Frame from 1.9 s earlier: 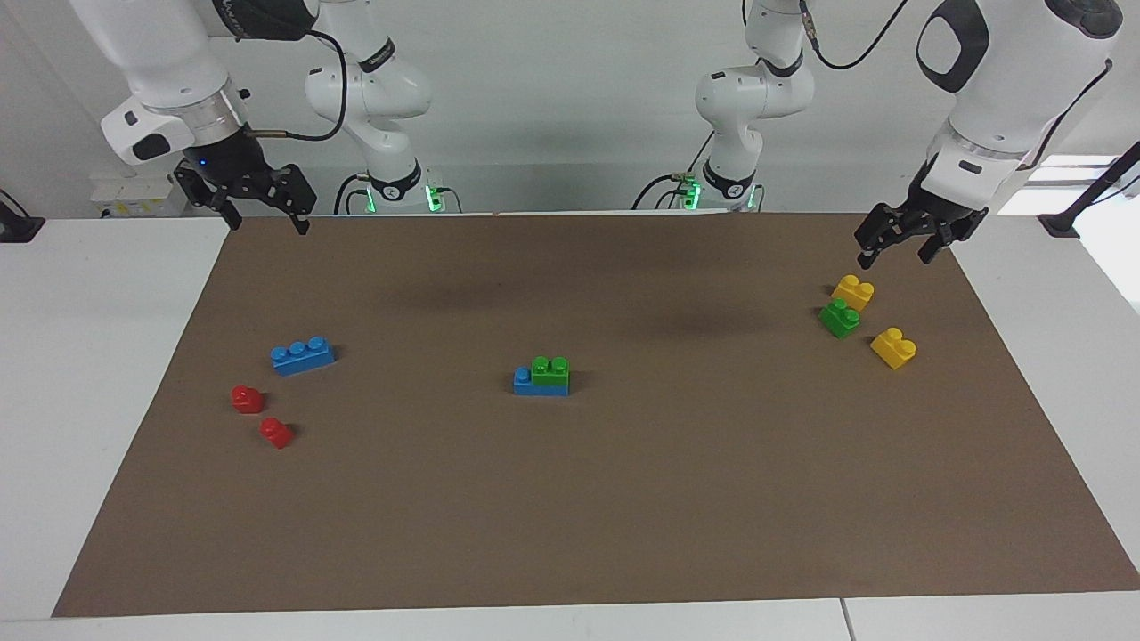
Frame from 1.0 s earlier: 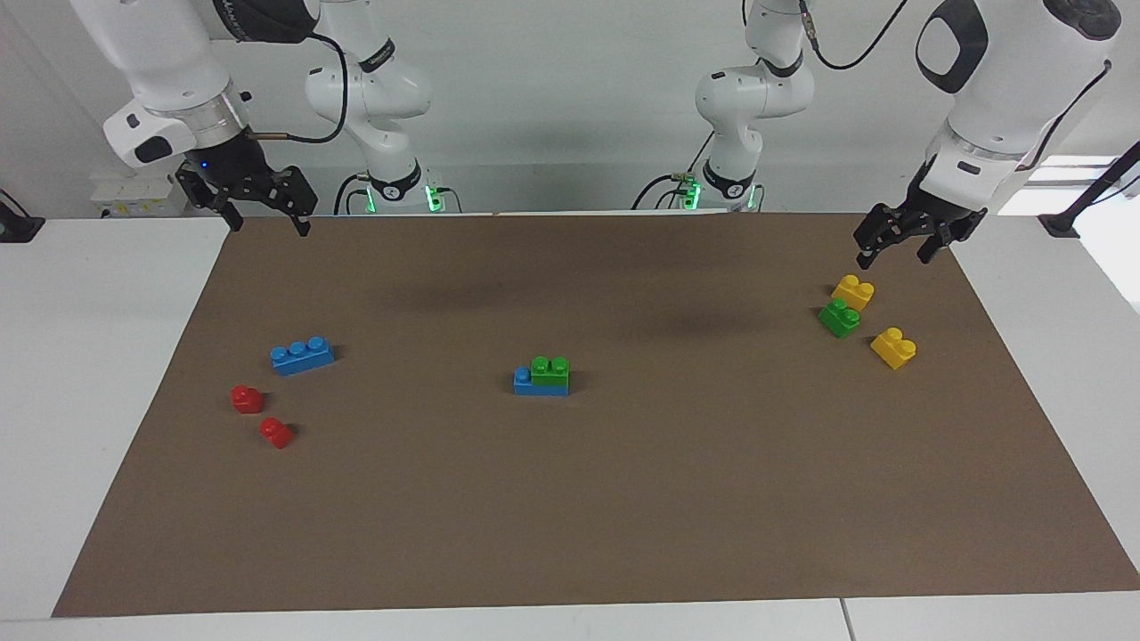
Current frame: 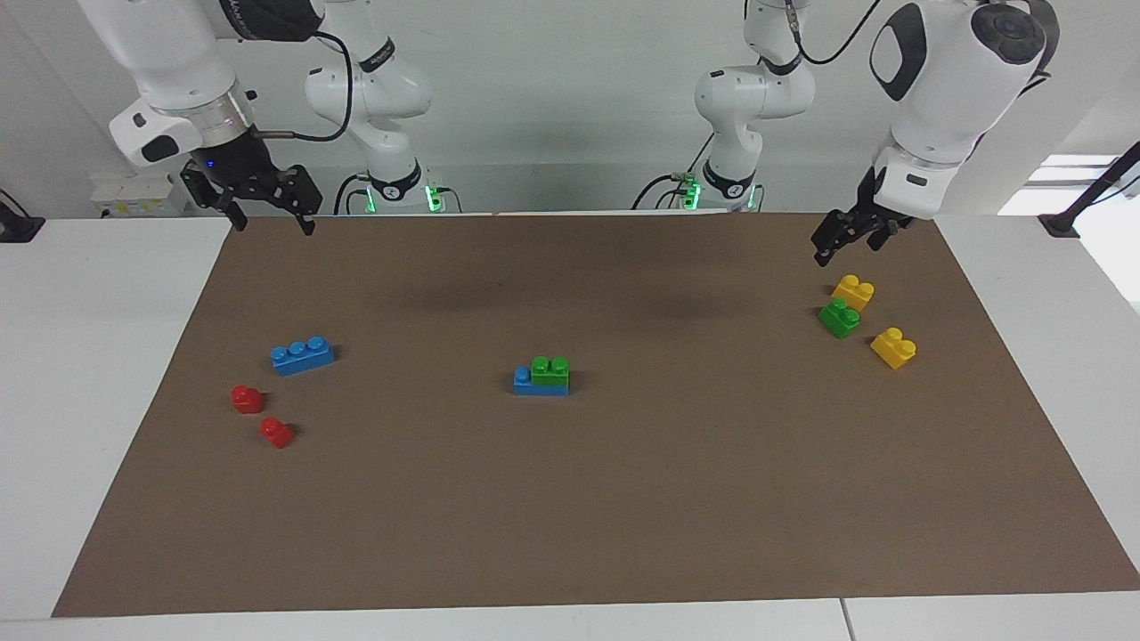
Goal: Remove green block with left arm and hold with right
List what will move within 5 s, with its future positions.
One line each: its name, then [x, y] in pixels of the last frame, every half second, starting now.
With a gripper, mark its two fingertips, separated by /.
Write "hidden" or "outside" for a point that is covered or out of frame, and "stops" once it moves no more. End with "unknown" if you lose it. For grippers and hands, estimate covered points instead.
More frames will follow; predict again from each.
robot's left gripper: [823, 261]/[871, 246] [771, 270]/[804, 240] [719, 267]/[736, 230] [674, 272]/[677, 233] [631, 304]/[629, 262] [600, 327]/[597, 285] [585, 356]/[578, 312] [574, 378]/[566, 335] [566, 381]/[558, 339] [567, 387]/[559, 345] [565, 392]/[557, 350]
robot's right gripper: [244, 226]/[307, 230] [240, 230]/[303, 234] [255, 237]/[308, 249] [333, 239]/[352, 272] [406, 273]/[408, 316] [455, 312]/[453, 357] [485, 330]/[482, 372] [504, 338]/[501, 378] [514, 353]/[511, 392] [526, 362]/[523, 400] [525, 364]/[523, 401]

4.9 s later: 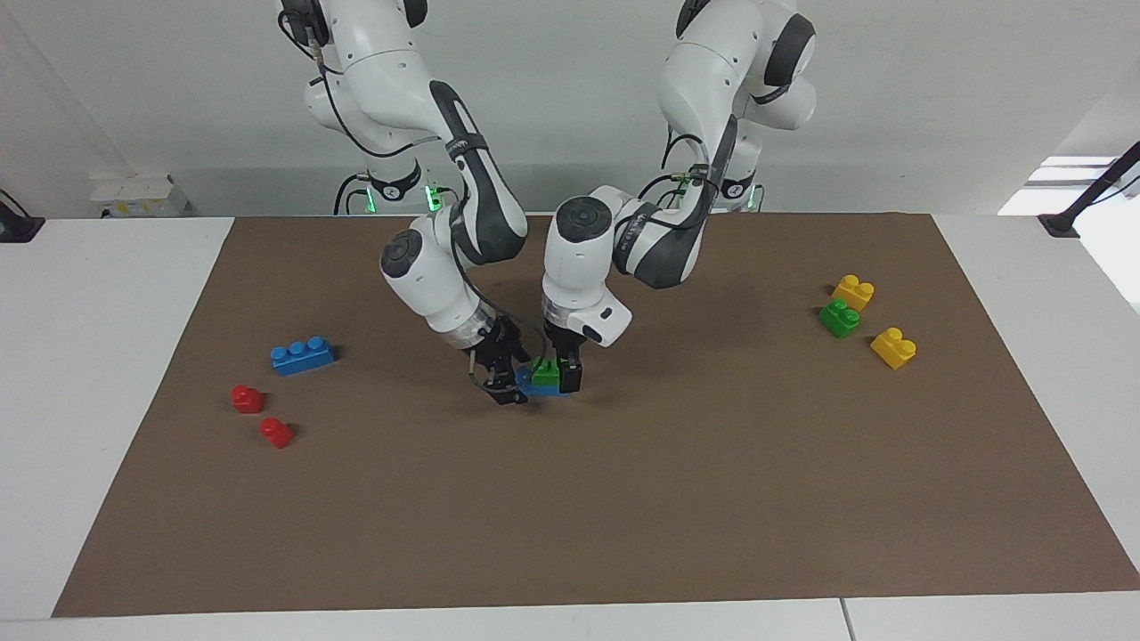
green block: [549, 370] [547, 372] [547, 376] [550, 375] [552, 374] [555, 369] [592, 354] [683, 360] [763, 366] [824, 368] [851, 372]
long blue block: [541, 383] [541, 385] [544, 387] [546, 387] [549, 388] [549, 388] [538, 386] [485, 378] [408, 373] [356, 383] [347, 399]
robot's left gripper: [566, 392]/[558, 350] [562, 391]/[554, 350] [562, 391]/[554, 350] [561, 391]/[554, 354] [564, 386]/[561, 371] [566, 380]/[563, 365] [627, 354]/[623, 339] [699, 372]/[698, 356] [778, 382]/[778, 366] [837, 384]/[840, 370] [866, 385]/[871, 372]
robot's right gripper: [526, 363]/[523, 401] [526, 371]/[523, 400] [526, 380]/[525, 395] [531, 380]/[530, 395] [533, 380]/[532, 395] [533, 380]/[533, 394] [533, 380]/[533, 394] [500, 375]/[500, 390] [387, 374]/[386, 389] [330, 376]/[329, 391] [330, 397]/[328, 412]

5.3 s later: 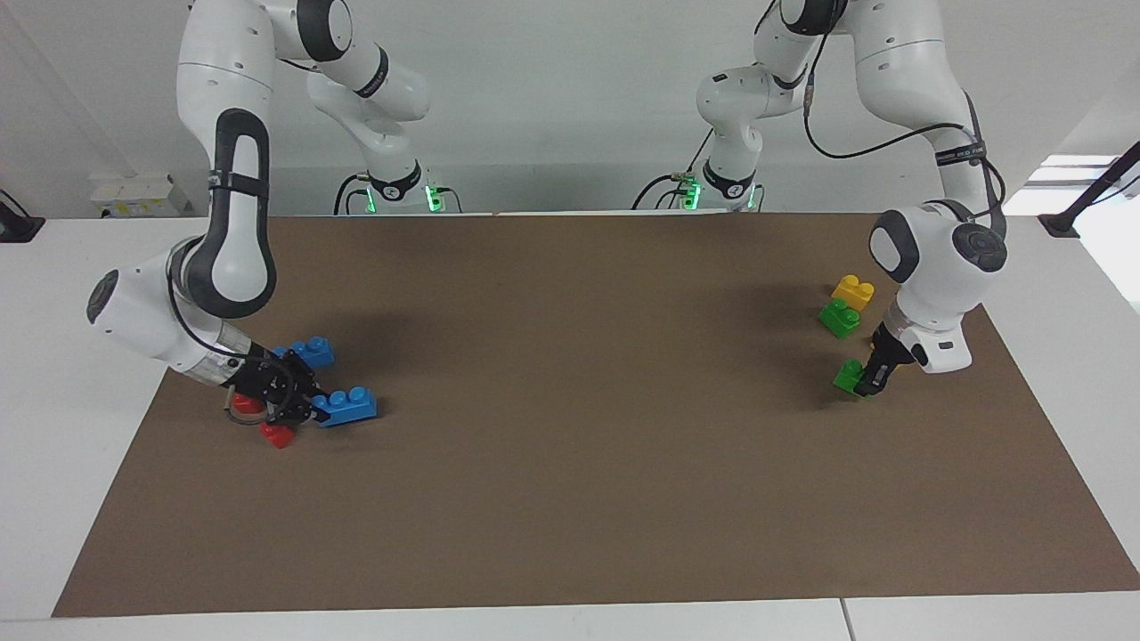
robot's left gripper: [863, 393]/[868, 380] [861, 399]/[867, 387] [868, 400]/[874, 388] [866, 404]/[874, 387] [865, 413]/[883, 383] [861, 393]/[893, 367] [856, 342]/[904, 329] [864, 285]/[918, 276] [857, 265]/[913, 260] [859, 251]/[915, 247] [859, 249]/[915, 245]
robot's right gripper: [328, 403]/[326, 419] [325, 403]/[324, 419] [323, 402]/[320, 423] [312, 388]/[310, 425] [293, 357]/[305, 396] [274, 310]/[309, 335] [260, 270]/[315, 277] [237, 244]/[301, 245] [232, 241]/[297, 243] stops

